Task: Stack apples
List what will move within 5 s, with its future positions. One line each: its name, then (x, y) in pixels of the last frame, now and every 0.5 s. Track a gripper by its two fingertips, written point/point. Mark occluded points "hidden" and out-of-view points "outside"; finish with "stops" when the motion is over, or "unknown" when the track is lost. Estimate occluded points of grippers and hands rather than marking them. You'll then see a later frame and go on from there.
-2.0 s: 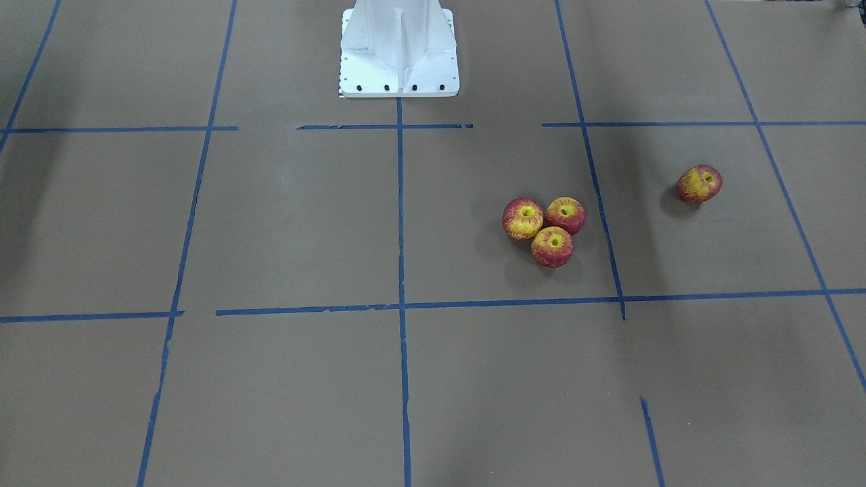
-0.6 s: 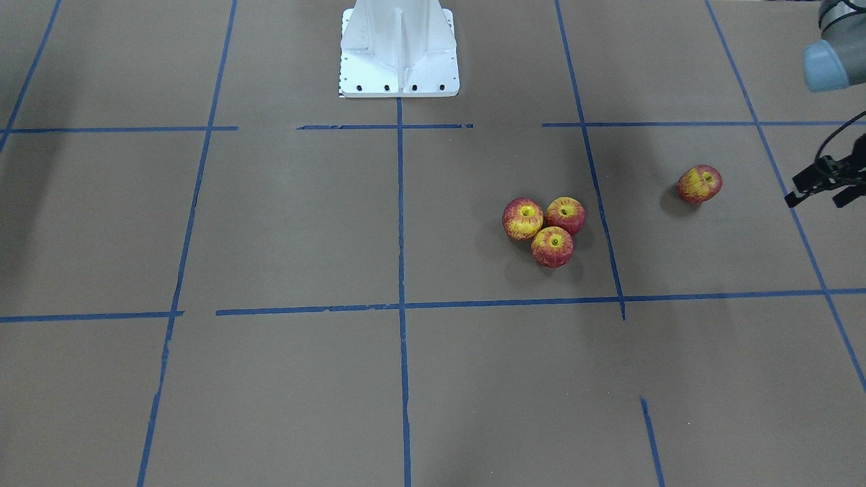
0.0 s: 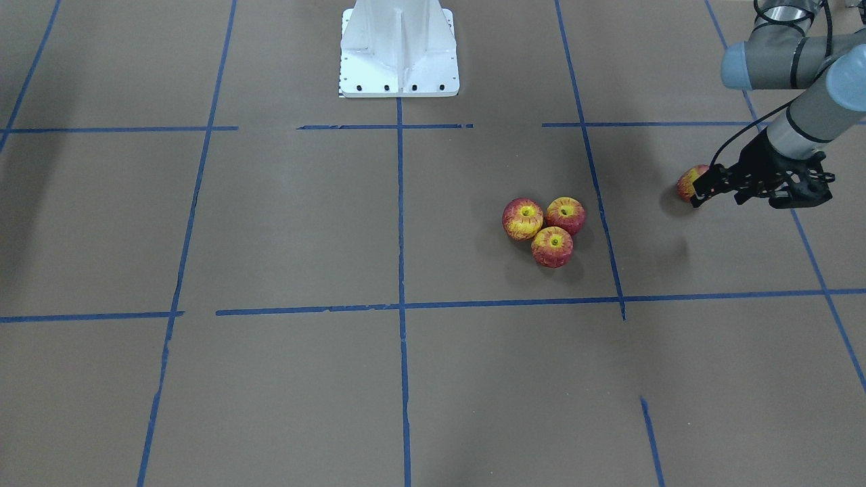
red-yellow apple: (700, 184) (700, 184) (700, 184) (699, 183) (692, 175) (655, 178) (609, 187) (589, 192) (570, 197) (564, 199) (559, 201)
robot's left gripper: (734, 203)/(693, 205) (726, 193)/(685, 196) (727, 187)/(686, 189) (714, 185)/(675, 185) (706, 182)/(675, 182) (673, 172)/(642, 171) (603, 189)/(570, 195) (581, 200)/(548, 209) (574, 200)/(541, 210) (564, 198)/(531, 206) (566, 199)/(533, 207)

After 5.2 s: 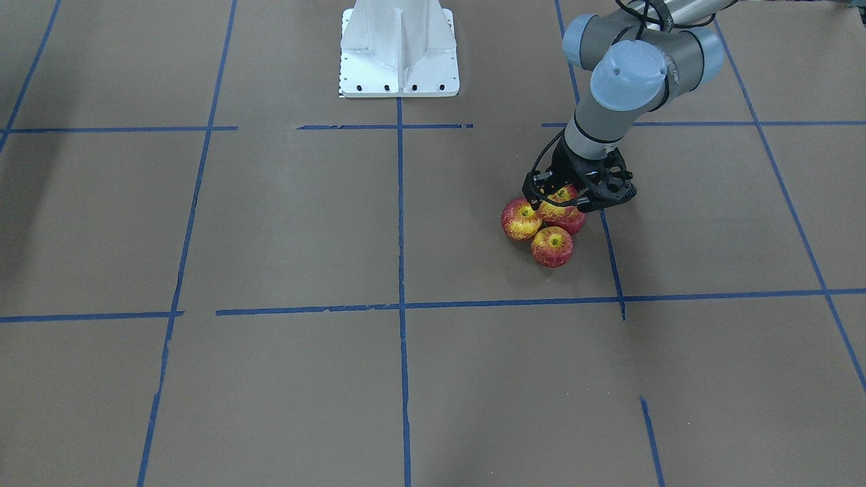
robot's left gripper: (567, 201)/(534, 210) (569, 206)/(536, 214) (568, 205)/(532, 214) (577, 201)/(533, 211) (630, 200)/(581, 203) (756, 199)/(701, 194) outside/(821, 175) outside/(849, 149) outside/(849, 154) outside outside

